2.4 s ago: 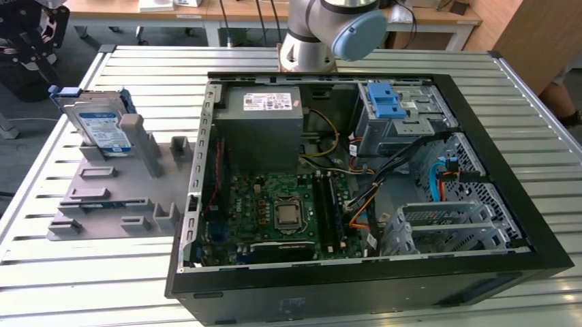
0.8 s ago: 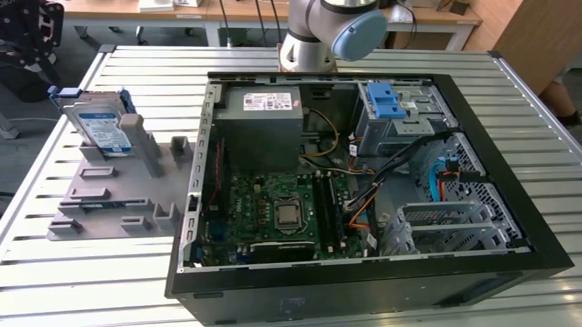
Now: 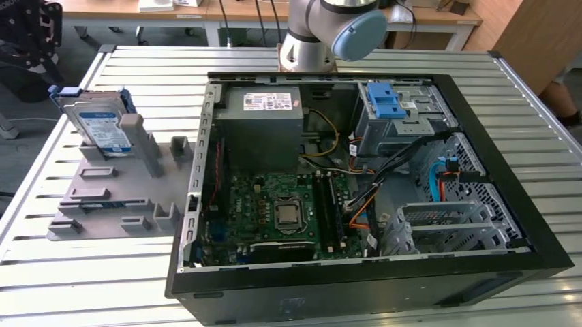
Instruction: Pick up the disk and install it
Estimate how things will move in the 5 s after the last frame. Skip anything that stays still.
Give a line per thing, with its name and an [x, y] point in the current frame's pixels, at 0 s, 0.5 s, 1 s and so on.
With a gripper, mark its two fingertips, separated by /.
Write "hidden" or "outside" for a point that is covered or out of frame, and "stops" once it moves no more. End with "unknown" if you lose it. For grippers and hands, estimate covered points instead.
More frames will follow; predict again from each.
gripper: [56, 81]/[56, 82] [57, 82]/[57, 82] [63, 77]/[56, 83] [67, 74]/[54, 88] [70, 76]/[55, 94] [73, 80]/[59, 98] [73, 80]/[60, 98] [73, 82]/[61, 100] [75, 85]/[63, 103] [78, 89]/[66, 106] [79, 93]/[68, 110]

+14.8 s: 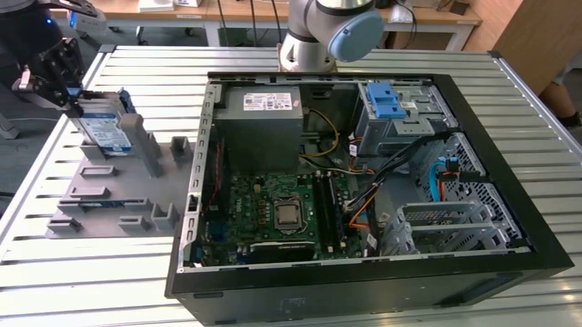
hard disk in blue caddy: [101, 123] [100, 122] [99, 120] [99, 119] [98, 118] [97, 117] [96, 115] [95, 114] [94, 112] stops
gripper: [84, 104]/[75, 117] [83, 105]/[76, 116] [82, 104]/[75, 114] [81, 102]/[74, 113] [79, 100]/[72, 110] [78, 98]/[71, 109] [77, 97]/[70, 107] [76, 95]/[69, 106] [75, 93]/[68, 104] stops

